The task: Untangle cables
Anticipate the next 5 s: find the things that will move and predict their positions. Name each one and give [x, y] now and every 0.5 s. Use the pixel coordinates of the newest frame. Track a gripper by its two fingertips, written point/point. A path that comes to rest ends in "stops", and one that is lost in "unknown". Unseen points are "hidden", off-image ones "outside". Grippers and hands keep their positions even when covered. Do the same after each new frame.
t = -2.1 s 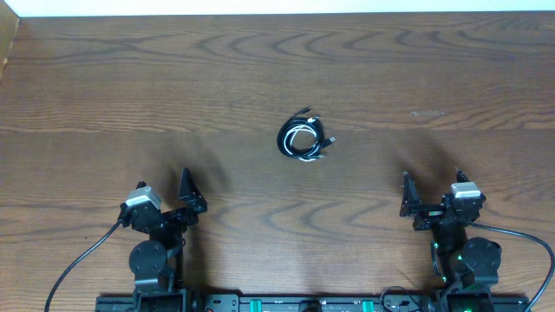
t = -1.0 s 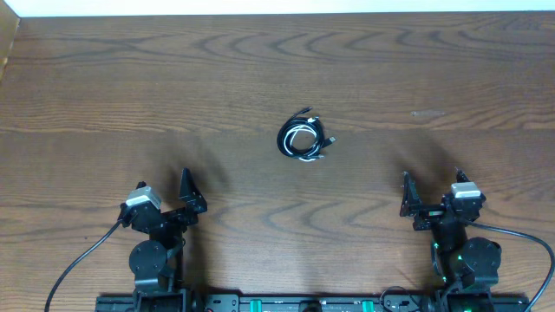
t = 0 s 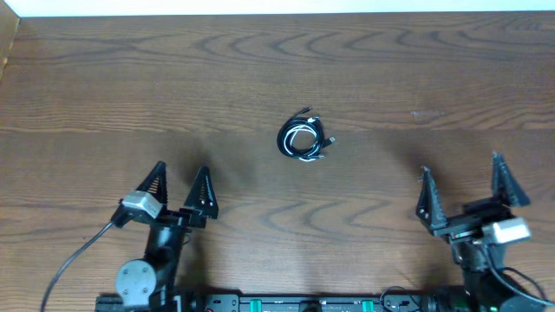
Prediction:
white cable: [304, 140] [304, 140] [304, 140] [304, 140] [304, 140] [308, 139] [309, 139] [309, 139] [308, 140] [307, 137] [302, 127]
coiled black cable: [300, 137] [300, 137] [300, 137] [300, 137] [300, 137] [305, 136] [306, 136] [306, 136] [306, 137] [304, 134] [300, 121]
black USB cable: [304, 138] [304, 138] [304, 138] [304, 138] [304, 138] [309, 137] [310, 137] [310, 137] [309, 138] [308, 135] [304, 122]
robot's left gripper: [163, 161]/[205, 167] [194, 145]/[233, 144] [216, 154]/[254, 146] [211, 135]/[248, 117] [249, 152]/[269, 142] [268, 156]/[285, 147] [263, 139]/[289, 128] [271, 148]/[291, 141] [281, 136]/[297, 131] [287, 137]/[288, 136] [299, 111]/[300, 110]
robot's right gripper: [429, 169]/[494, 153] [391, 147]/[440, 112] [361, 133]/[393, 108] [326, 123]/[358, 114] [304, 130]/[337, 125] [305, 129]/[338, 123] [306, 126]/[340, 121] [307, 129]/[340, 124] [307, 129]/[341, 124] [307, 130]/[341, 125] [318, 126]/[356, 126]

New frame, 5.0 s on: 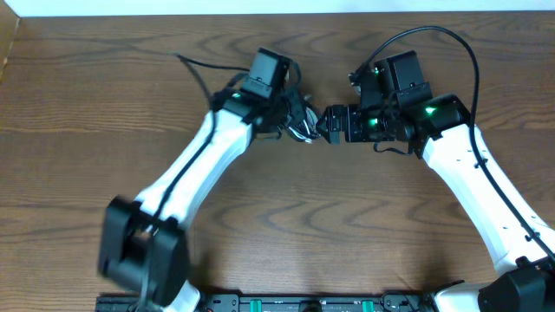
white cable: [302, 127] [306, 124] [316, 129] [321, 133] [330, 146] [332, 94] [359, 88] [385, 85] [412, 82] [401, 86] [393, 91]
coiled black cable: [300, 121] [302, 119] [313, 123] [316, 132] [316, 161] [322, 133] [308, 150] [316, 158] [330, 163] [333, 160] [334, 159]
black USB cable: [304, 122] [306, 121] [318, 126] [324, 133] [331, 149] [332, 97] [341, 99] [359, 96] [379, 91] [378, 98] [369, 103]
robot's left gripper: [299, 111]/[300, 110] [309, 103]/[310, 102] [328, 102]/[329, 101] [325, 106]/[327, 105] [293, 118]/[306, 108] [284, 126]/[303, 115] [280, 125]/[300, 114] [277, 124]/[297, 114] [275, 124]/[295, 114] [280, 127]/[300, 117] [275, 138]/[296, 130]
robot's right gripper: [318, 126]/[356, 126] [318, 122]/[354, 124] [324, 123]/[344, 117] [323, 119]/[323, 119] [343, 102]/[343, 102] [349, 21]/[349, 21] outside outside outside outside outside

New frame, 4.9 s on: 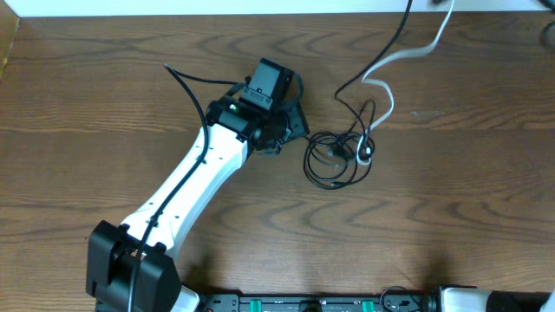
white cable: [393, 84] [395, 117] [398, 119] [400, 120] [400, 119] [398, 118] [395, 103] [389, 78] [372, 84] [369, 87] [369, 87]
black USB cable: [369, 100] [373, 117] [378, 116] [380, 116] [380, 116] [380, 115] [373, 107] [361, 92] [363, 94] stops
robot's left gripper: [283, 133]/[304, 125] [267, 148]/[288, 140] [281, 157]/[301, 149] [291, 163]/[311, 156] [289, 156]/[309, 150] [289, 156]/[309, 150] [289, 157]/[309, 150] [286, 156]/[314, 148] [286, 156]/[314, 148] [279, 153]/[308, 144] [254, 155]/[283, 143]
robot's right gripper: outside [439, 14]/[481, 43] [386, 78]/[435, 88] [387, 75]/[430, 85] [382, 81]/[406, 100] [391, 78]/[405, 96] [391, 89]/[391, 89] outside outside outside/[421, 16] [323, 74]/[349, 88]

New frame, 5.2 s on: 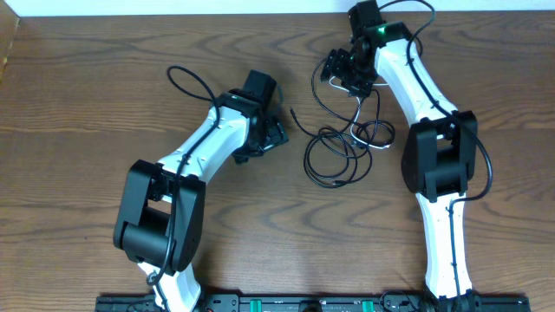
white cable: [369, 87] [370, 88] [364, 69] [358, 55] [352, 41] [323, 47] [277, 78] [266, 89] [263, 104] [262, 108] [230, 73]
black USB cable: [364, 95] [364, 95] [349, 91] [343, 97] [338, 103] [334, 108] stops
robot's left gripper: [249, 154]/[278, 141] [246, 154]/[275, 140] [249, 155]/[278, 141] [250, 156]/[279, 141] [246, 126]/[275, 114] [224, 99]/[258, 95] [216, 68]/[254, 79] [232, 57]/[258, 69] [246, 64]/[248, 65] [236, 51]/[238, 52] outside
robot's right gripper: [323, 77]/[349, 90] [340, 73]/[340, 73] outside outside outside outside [244, 22]/[244, 22] [228, 36]/[228, 36] [225, 39]/[225, 39] [240, 34]/[268, 50] [315, 40]/[348, 57]

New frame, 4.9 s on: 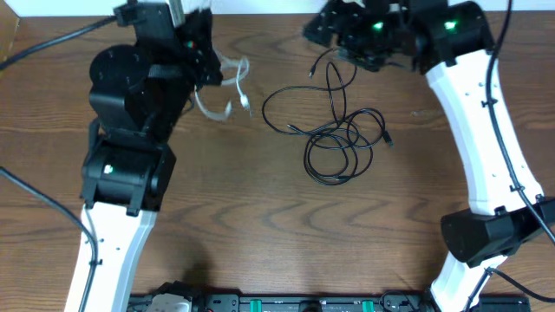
white cable: [225, 83] [239, 40] [196, 36] [151, 36] [257, 10] [140, 42] [121, 48] [121, 49] [121, 48] [112, 46] [105, 46]
robot's left gripper: [205, 8]/[207, 8] outside outside outside outside [76, 22]/[104, 3] [15, 33]/[46, 8] [114, 39]/[129, 35] [142, 61]/[143, 60] [120, 64]/[121, 64] [64, 47]/[65, 46]
robot's right gripper: [308, 35]/[340, 53] [319, 68]/[352, 75] [304, 80]/[338, 81] [298, 83]/[331, 82] [292, 95]/[325, 93] [295, 105]/[329, 104] [296, 104]/[330, 102] [297, 105]/[331, 104] [297, 112]/[330, 111] stops

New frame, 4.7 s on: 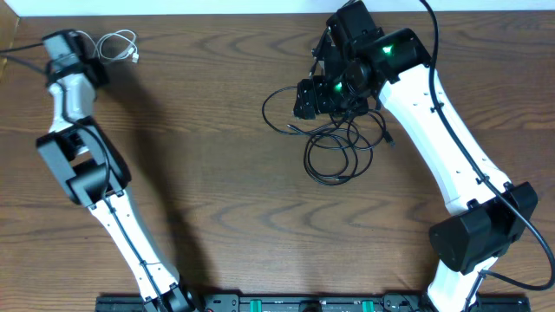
coiled black cable: [335, 154] [335, 154] [335, 154] [335, 154] [335, 154] [335, 154] [335, 154] [335, 154] [333, 156] [334, 100] [353, 129]
black USB cable: [334, 108] [334, 108] [334, 108] [334, 108] [334, 108] [334, 108] [334, 108] [334, 108] [334, 108] [345, 66] [367, 80]
robot's left gripper: [88, 73]/[89, 73] [63, 37]/[64, 37] [96, 81]/[97, 80] [89, 64]/[90, 64] [81, 62]/[84, 61] [47, 39]/[72, 31] [162, 79]/[179, 65] [200, 125]/[228, 111] [212, 127]/[241, 116] [247, 130]/[277, 125] [264, 136]/[300, 134]
robot's right gripper: [296, 112]/[330, 111] [296, 112]/[330, 111] [295, 112]/[331, 110] [295, 111]/[331, 110] [295, 111]/[330, 109] [298, 102]/[339, 103] [339, 84]/[378, 84] [303, 108]/[329, 105] [326, 86]/[326, 86] outside outside

